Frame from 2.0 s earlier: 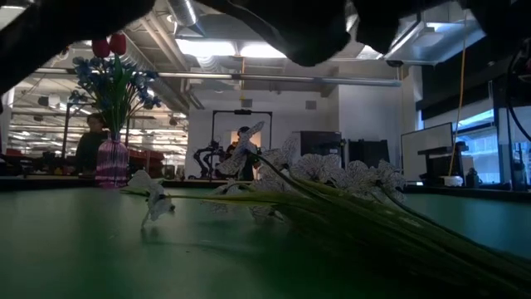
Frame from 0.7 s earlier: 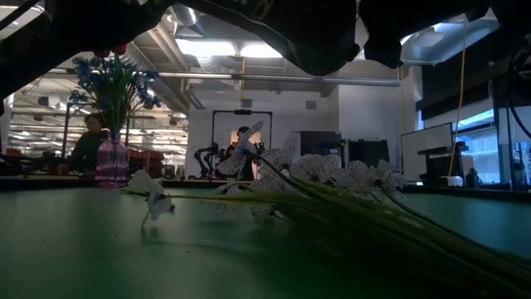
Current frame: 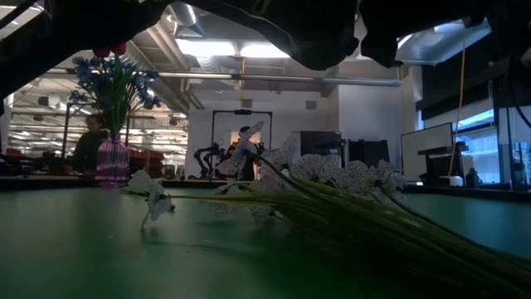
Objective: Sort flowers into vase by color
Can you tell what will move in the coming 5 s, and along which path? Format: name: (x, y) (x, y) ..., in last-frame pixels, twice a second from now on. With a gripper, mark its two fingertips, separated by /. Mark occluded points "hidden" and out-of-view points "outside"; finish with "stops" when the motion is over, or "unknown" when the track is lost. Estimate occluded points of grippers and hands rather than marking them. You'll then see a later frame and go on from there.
plain white flower bunch: hidden hidden (480, 73) (476, 106) (471, 169) (471, 185) stops
robot's right gripper: outside outside outside (518, 120)/(518, 121) outside outside outside outside outside outside outside

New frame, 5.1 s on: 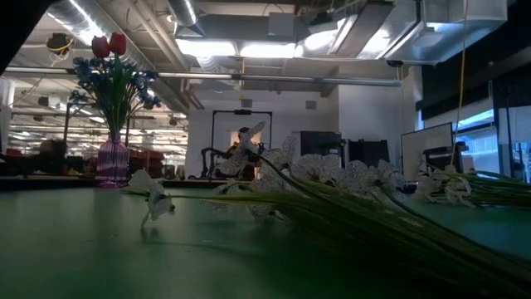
plain white flower bunch: (471, 186) (471, 186) (471, 186) (471, 186) (471, 186) (471, 186) (471, 186) (458, 128) (445, 70) (431, 12) hidden
blue glass vase: hidden (509, 93) (496, 139) (493, 147) (508, 145) stops
robot's left gripper: outside outside outside (520, 6)/outside (528, 5)/outside (496, 34)/outside outside outside outside (311, 17)/outside (293, 109)/(323, 90)
robot's right gripper: outside outside/(516, 47) (486, 75)/(475, 91) (494, 80)/(475, 103) outside outside (529, 100)/(514, 112) (502, 174)/(505, 172) (482, 202)/(482, 202) (398, 5)/(397, 7) outside

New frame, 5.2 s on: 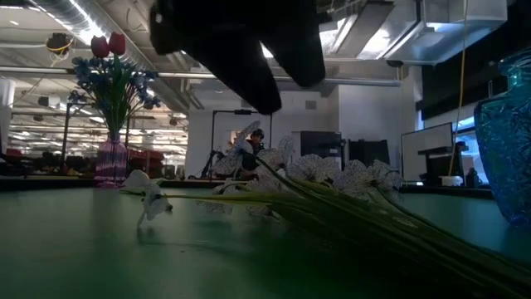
white speckled flower bunch: (346, 208) (346, 209) (358, 209) (416, 208) (445, 208) (454, 208) (460, 208) (407, 196) hidden hidden hidden
robot's left gripper: (278, 109)/(312, 83) (262, 160)/(315, 138) (249, 178)/(327, 144) (351, 243)/(426, 221) (373, 198)/(375, 198) (414, 180)/(461, 159) (442, 238)/(507, 218) (318, 191)/(318, 191) outside outside outside

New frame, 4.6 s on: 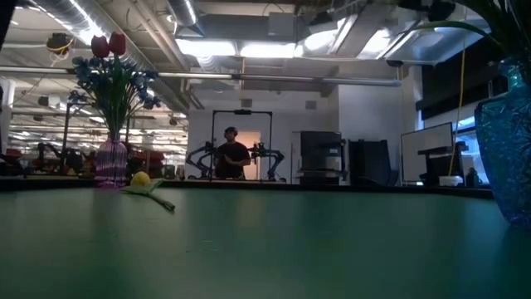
yellow tulip: (148, 190) (148, 190) (148, 190) (148, 190) (148, 190) (148, 190) (148, 190) (148, 190) (148, 190) (161, 192) (205, 190)
robot's left gripper: outside outside outside outside outside outside (203, 70)/(210, 54) (131, 158)/(144, 152) (147, 201)/(162, 197) (162, 198)/(175, 195) (199, 182)/(199, 182)
robot's right gripper: outside outside/(382, 5) outside outside outside outside outside outside outside outside outside

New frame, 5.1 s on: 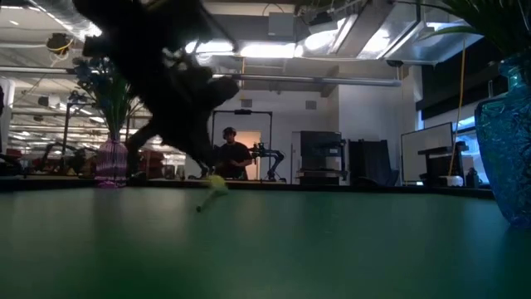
white speckled flower bunch: (496, 27) (496, 27) (496, 27) (496, 27) (496, 27) (496, 27) (496, 27) (496, 27) (498, 26) (509, 25) (520, 25)
plain white flower bunch: (502, 27) (502, 27) (502, 27) (502, 27) (502, 27) (502, 27) (502, 27) (502, 27) (503, 27) (511, 25) (519, 23)
yellow tulip: (213, 189) (218, 189) (220, 188) (235, 160) (281, 44) (314, 31) (331, 28) (347, 21) (357, 17) hidden hidden
robot's left gripper: (213, 170)/(213, 170) (220, 159)/(221, 158) (217, 198)/(235, 196) (252, 167)/(253, 166) outside outside outside outside outside outside outside

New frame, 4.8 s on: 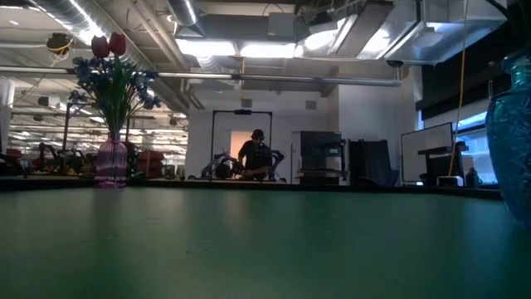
plain white flower bunch: (521, 23) (516, 23) (514, 23) (515, 23) (517, 24) (512, 25) stops
yellow tulip: hidden (397, 17) (455, 14) (515, 17) (519, 19) (516, 24) stops
robot's left gripper: outside outside outside outside outside outside outside (277, 12)/(277, 3) (277, 56)/(278, 53) (259, 66)/(259, 65) (201, 53)/(201, 52)
robot's right gripper: outside outside outside outside outside outside outside outside outside outside (443, 11)/(443, 12)

